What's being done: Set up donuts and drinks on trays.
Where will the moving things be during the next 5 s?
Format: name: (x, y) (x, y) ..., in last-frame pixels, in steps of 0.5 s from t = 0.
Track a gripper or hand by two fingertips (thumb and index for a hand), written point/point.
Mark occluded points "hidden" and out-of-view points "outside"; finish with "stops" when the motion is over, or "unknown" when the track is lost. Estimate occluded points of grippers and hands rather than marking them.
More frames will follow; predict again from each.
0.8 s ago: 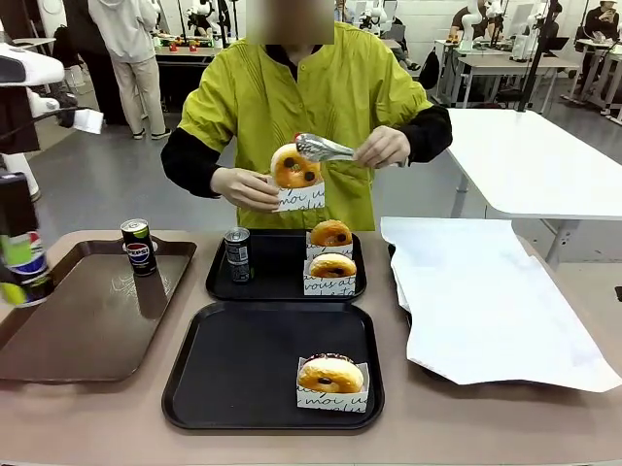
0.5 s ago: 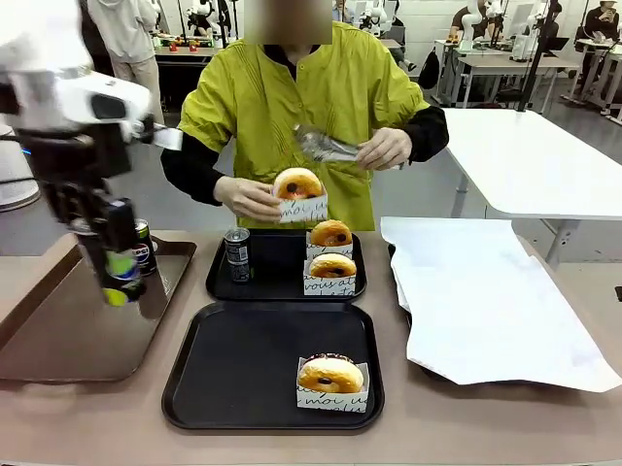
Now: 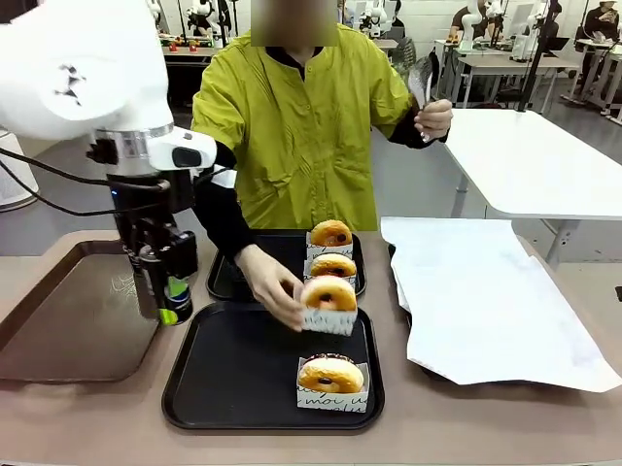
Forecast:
black and lime Pepsi can: (166, 285) (55, 274) (73, 277) (149, 286) (186, 309) (216, 328) (218, 337) stops
red-iced donut: (328, 299) (328, 331) stops
printed paper donut holder: (328, 315) (328, 343) stops
metal serving tongs: (421, 89) (429, 87) (406, 108) (377, 119) (377, 122) (378, 124) (387, 128) (387, 131) (388, 133) stops
hand on the left: (302, 290)/(304, 309) (310, 317)/(308, 345) (238, 178)/(235, 183) outside outside outside outside outside outside outside outside
hand on the right: (425, 105)/(420, 114) (431, 103)/(428, 112) (403, 127)/(398, 132) (373, 139)/(369, 140) (372, 142)/(369, 144) (373, 146)/(370, 148) (380, 151)/(376, 153) (381, 154)/(377, 156) (383, 155)/(380, 157) stops
robot's left gripper: (178, 294)/(154, 279) (61, 279)/(40, 261) (79, 282)/(58, 265) (150, 294)/(125, 278) (219, 324)/(193, 310) (229, 339)/(205, 324) (233, 347)/(206, 331) (237, 333)/(197, 312) (220, 311)/(174, 290) stops

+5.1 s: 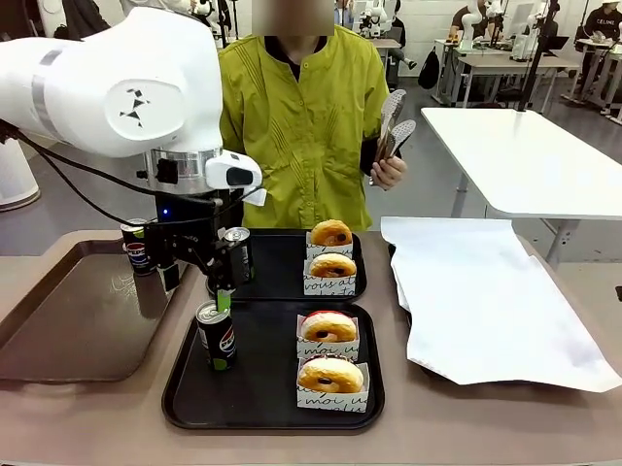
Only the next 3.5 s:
robot's left gripper: (222, 308)/(175, 289) (150, 198)/(111, 220) (9, 182)/(1, 229) outside outside outside outside outside

